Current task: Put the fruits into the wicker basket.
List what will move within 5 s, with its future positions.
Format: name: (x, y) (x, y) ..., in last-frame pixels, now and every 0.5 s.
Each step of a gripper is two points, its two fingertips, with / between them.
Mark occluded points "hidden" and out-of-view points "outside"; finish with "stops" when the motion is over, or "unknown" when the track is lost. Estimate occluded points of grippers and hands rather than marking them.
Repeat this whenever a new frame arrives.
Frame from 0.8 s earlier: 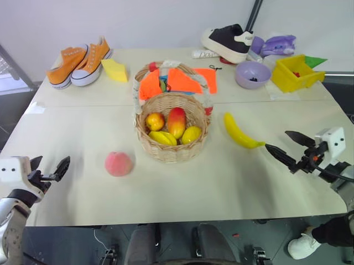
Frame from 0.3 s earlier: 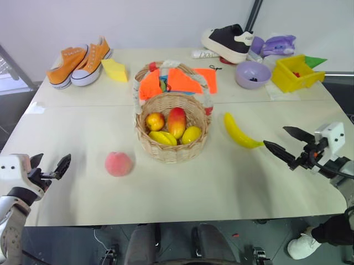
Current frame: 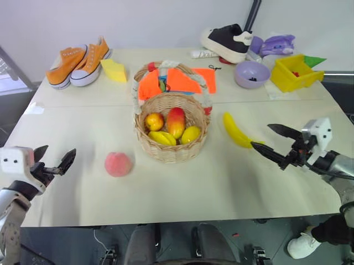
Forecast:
pink peach: (118, 164) (118, 164) (116, 163) (134, 143) (168, 118) (178, 124) (178, 123) (179, 122) (179, 121) (181, 116) (183, 116)
yellow banana: (240, 134) (240, 134) (240, 134) (240, 134) (240, 134) (240, 134) (234, 133) (204, 128) (175, 123) (166, 120) (171, 125)
left gripper: (48, 145)/(76, 149) (106, 151)/(121, 172) (110, 151)/(124, 169) (130, 130)/(146, 149) (158, 100)/(175, 123) (162, 114)/(176, 140) (165, 133)/(175, 164) (152, 128)/(163, 157) (138, 124)/(150, 149) (135, 123)/(148, 147) (141, 124)/(156, 148)
right gripper: (267, 125)/(251, 142) (213, 151)/(213, 188) (209, 149)/(207, 186) (205, 147)/(202, 184) (213, 135)/(205, 167) (234, 122)/(218, 140) (237, 128)/(224, 137) (211, 125)/(200, 136) (185, 123)/(176, 135) (184, 114)/(173, 129) (206, 104)/(191, 119)

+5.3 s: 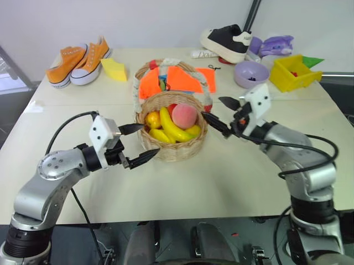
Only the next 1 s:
pink peach: (185, 116) (242, 111) (306, 112)
yellow banana: (174, 128) (222, 117) (277, 109)
wicker basket: (172, 118) (227, 108) (290, 104)
red-yellow apple: (154, 120) (207, 108) (268, 102)
red-yellow mango: (174, 118) (227, 112) (289, 112)
yellow starfruit: (162, 136) (209, 122) (265, 111)
yellow lemon: (191, 132) (238, 127) (293, 125)
left gripper: (144, 125)/(160, 149) (149, 124)/(164, 148) (157, 122)/(169, 147)
right gripper: (218, 98)/(201, 113) (265, 97)/(256, 103) (325, 102)/(322, 103)

